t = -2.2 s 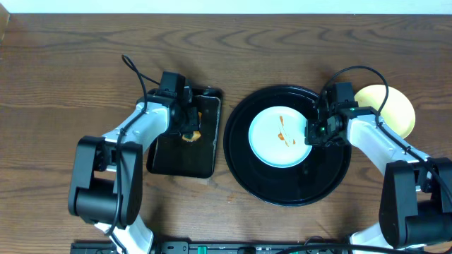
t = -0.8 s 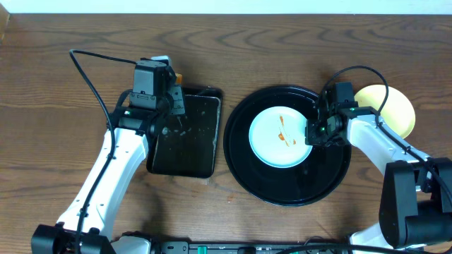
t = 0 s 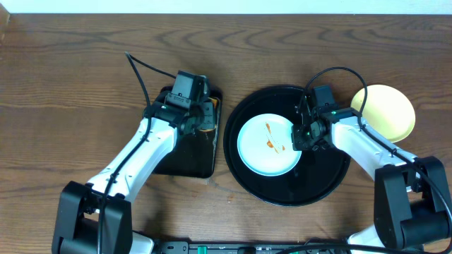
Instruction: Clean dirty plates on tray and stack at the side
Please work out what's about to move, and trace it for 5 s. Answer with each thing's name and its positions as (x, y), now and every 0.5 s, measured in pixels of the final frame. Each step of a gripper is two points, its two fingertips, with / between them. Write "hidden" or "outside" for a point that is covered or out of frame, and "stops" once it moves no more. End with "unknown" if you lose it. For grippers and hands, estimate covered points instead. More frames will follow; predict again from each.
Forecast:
green and orange sponge: (208, 115) (250, 112) (276, 130) (283, 144) (284, 148) (278, 143) (264, 129) (256, 136) (275, 147) (282, 148) (285, 147)
robot's left gripper: (204, 115)/(205, 115) (252, 105)/(253, 105) (282, 133)/(283, 132) (285, 143)/(286, 143) (284, 148)/(285, 148) (277, 145)/(278, 145) (257, 127)/(259, 127) (248, 140)/(249, 140) (275, 148)/(277, 148) (283, 145)/(284, 145) (284, 147)/(286, 146)

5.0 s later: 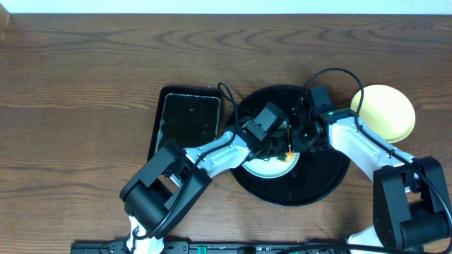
pale blue plate: (268, 147) (268, 147) (266, 148) (265, 149) (262, 148) (262, 143) (282, 133) (300, 127) (306, 131) (311, 122) (316, 112)
green and orange sponge: (285, 147) (270, 142) (244, 134) (218, 127) (202, 123) stops
robot's left gripper: (284, 147)/(286, 146) (265, 142)/(267, 142) (235, 138)/(237, 138) (210, 125)/(212, 124) (193, 124)/(194, 124) stops
robot's right gripper: (297, 144)/(297, 144) (297, 144)/(297, 144) (293, 145)/(293, 145) (294, 146)/(296, 146) (288, 149)/(288, 149) (291, 141)/(291, 141) (309, 134)/(309, 134) (329, 128)/(329, 128) (339, 122)/(339, 122) (338, 127)/(338, 127) (341, 101)/(341, 101)

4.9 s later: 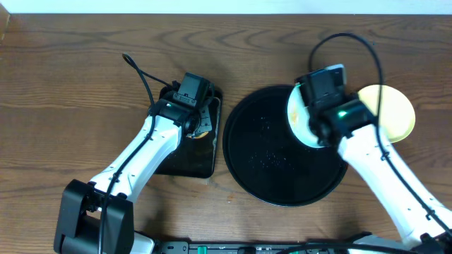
pale blue plate: (316, 114) (315, 103) (323, 99) (337, 99) (355, 104) (373, 109) (383, 112) stops
green and orange sponge: (201, 125) (201, 125) (200, 123) (199, 121) (196, 119) (192, 118) stops
robot's left gripper: (193, 123)/(195, 122) (193, 123)/(195, 122) (193, 123)/(195, 122) (193, 118)/(194, 118) (183, 116)/(184, 116) (184, 116)/(186, 116) (184, 116)/(189, 116) (177, 119)/(194, 120) (164, 121)/(190, 118) (145, 151)/(171, 142) (146, 153)/(174, 148)
robot's right gripper: (346, 104)/(346, 104) (340, 93)/(340, 93) (341, 92)/(341, 92) (370, 97)/(370, 97) (419, 111)/(419, 111) (429, 123)/(429, 123) (405, 117)/(412, 123) (382, 123)/(390, 129) (322, 117)/(349, 120) (321, 112)/(354, 113) (323, 135)/(359, 135)

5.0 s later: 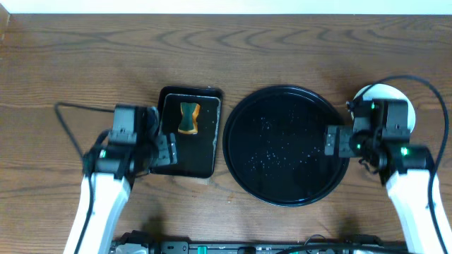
robot's left gripper: (147, 152)/(174, 147) (139, 156)/(168, 152) (139, 156)/(168, 152) (139, 156)/(168, 152) (139, 156)/(168, 153) (139, 156)/(168, 153) (139, 156)/(168, 153) (139, 156)/(168, 153) (139, 156)/(168, 153) (139, 156)/(168, 153) (129, 157)/(158, 152)
robot's right gripper: (323, 134)/(359, 134) (328, 137)/(366, 137) (328, 137)/(365, 137) (328, 138)/(365, 138) (333, 135)/(373, 134) (330, 137)/(371, 134) (332, 138)/(372, 135) (324, 146)/(362, 144) stops

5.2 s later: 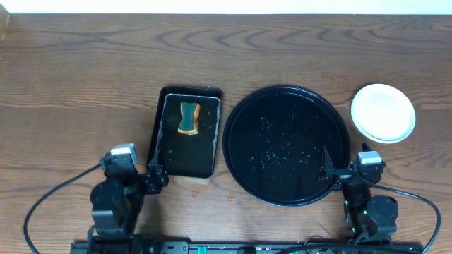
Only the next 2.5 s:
robot's left gripper: (131, 155)/(159, 151) (129, 143)/(157, 141) (124, 148)/(153, 144) stops

